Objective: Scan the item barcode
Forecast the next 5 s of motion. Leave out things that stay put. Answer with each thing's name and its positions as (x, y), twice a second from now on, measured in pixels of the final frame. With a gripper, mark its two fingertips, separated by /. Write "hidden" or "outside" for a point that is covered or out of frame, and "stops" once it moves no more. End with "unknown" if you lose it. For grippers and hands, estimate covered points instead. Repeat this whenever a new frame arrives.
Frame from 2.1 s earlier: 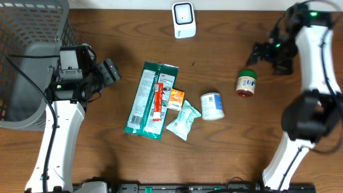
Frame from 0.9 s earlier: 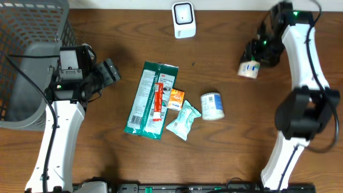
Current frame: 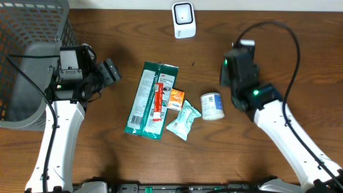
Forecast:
robot's right gripper: (227, 65)/(244, 66) (234, 80)/(250, 81) (230, 79)/(245, 80) (226, 85)/(250, 84) (241, 75)/(270, 73) (253, 52)/(282, 59) (236, 72)/(256, 81) (233, 80)/(249, 87) (230, 81)/(249, 82) (228, 77)/(250, 78) (227, 84)/(245, 86)

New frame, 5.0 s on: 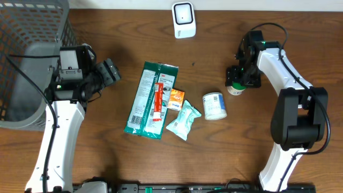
small jar with green lid: (238, 84) (237, 82) (236, 81) (235, 79) (235, 78) (234, 79) (234, 80) (234, 81) (234, 81) (234, 81) (235, 73)
robot's right gripper: (227, 84)/(245, 86) (227, 79)/(245, 79) (227, 78)/(244, 82) (227, 77)/(243, 77) (225, 71)/(245, 71) (225, 75)/(241, 75) (225, 77)/(241, 78) (225, 80)/(241, 80) (225, 81)/(242, 81) (226, 83)/(242, 83) (227, 80)/(241, 80)

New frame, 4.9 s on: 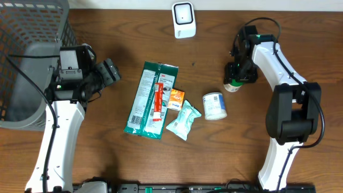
small jar with green lid: (235, 80) (234, 45) (236, 25) hidden hidden hidden (188, 6) (192, 6) (197, 4) hidden (305, 84)
robot's right gripper: (227, 82)/(241, 82) (226, 45)/(241, 46) (219, 7)/(236, 7) outside outside (180, 9)/(193, 8) (182, 9)/(195, 8) (183, 7)/(196, 7) (185, 6)/(197, 6) (252, 19)/(267, 24) (301, 87)/(311, 99)

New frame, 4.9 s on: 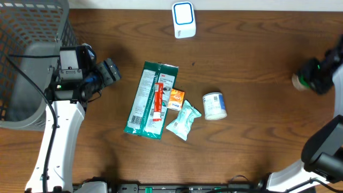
small jar with green lid: (304, 80) (306, 103) stops
white tub with blue label: (214, 106) (214, 106) (214, 106) (214, 106) (214, 106) (214, 106) (214, 106) (220, 105) (236, 101) (234, 103) (237, 104)
robot's right gripper: (299, 77)/(310, 88) (297, 91)/(313, 111) (311, 67)/(331, 87) (217, 62)/(243, 65) (191, 106)/(196, 104) (201, 110)/(208, 107) (204, 106)/(210, 105) (209, 111)/(214, 110) (220, 102)/(245, 99) (225, 102)/(243, 100) (227, 103)/(246, 100)

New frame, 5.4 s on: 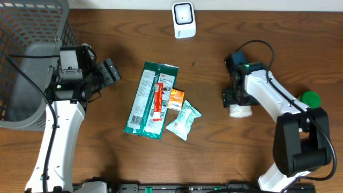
white tub with blue label: (240, 104) (237, 85) (227, 61) (199, 37) (171, 12) (174, 10) (176, 8) (196, 23) (228, 49) (260, 74) (275, 93)
robot's right gripper: (230, 104)/(250, 102) (227, 98)/(245, 98) (223, 52)/(242, 55) outside/(201, 6) (170, 3)/(178, 15) (182, 1)/(187, 16) (181, 2)/(186, 17) outside/(204, 8) (261, 27)/(279, 34) (266, 71)/(284, 74) (260, 90)/(286, 90)

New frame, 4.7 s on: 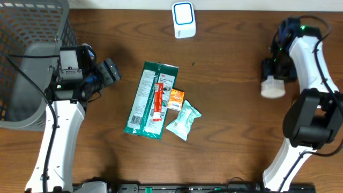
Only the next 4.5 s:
white tub with blue label: (273, 85) (275, 93) stops
mint green wipes packet: (184, 120) (184, 120) (184, 120) (184, 120) (184, 120) (184, 120) (188, 119) (191, 118) (190, 118) (195, 109)
robot's left gripper: (95, 79)/(115, 68) (95, 79)/(115, 68) (95, 79)/(115, 68) (95, 79)/(115, 68) (114, 77)/(122, 73) (169, 114)/(169, 114) (175, 131)/(175, 131) (177, 125)/(178, 125) (173, 125)/(174, 125) (172, 113)/(173, 113)
robot's right gripper: (264, 82)/(282, 84) (261, 91)/(287, 91) (253, 72)/(275, 76) (217, 74)/(235, 75) (187, 99)/(198, 96) (188, 110)/(198, 107) (196, 111)/(200, 110) (196, 112)/(206, 111) (192, 118)/(195, 117) (201, 105)/(201, 105)

